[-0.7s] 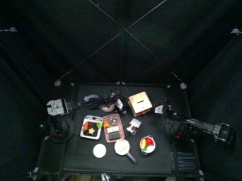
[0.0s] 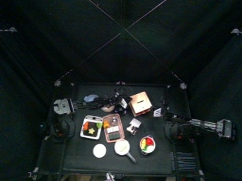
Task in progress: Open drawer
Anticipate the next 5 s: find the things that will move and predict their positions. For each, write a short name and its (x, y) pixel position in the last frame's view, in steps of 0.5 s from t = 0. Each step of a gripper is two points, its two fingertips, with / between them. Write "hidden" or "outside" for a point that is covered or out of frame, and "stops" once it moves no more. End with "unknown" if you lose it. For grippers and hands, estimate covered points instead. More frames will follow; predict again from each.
wooden drawer with red front: (140, 107) (140, 107) (140, 107) (140, 107) (140, 107) (140, 107) (141, 108) (142, 110) (143, 113) (143, 115) (144, 116)
right gripper: (149, 115)/(150, 108) (147, 117)/(148, 110) (144, 118)/(145, 111) (142, 118)/(143, 112) (142, 117)/(142, 113) (142, 116)/(142, 115) (143, 117)/(143, 115) (144, 120)/(144, 118) (144, 122)/(145, 120) (145, 124)/(145, 122) (146, 126)/(145, 123)

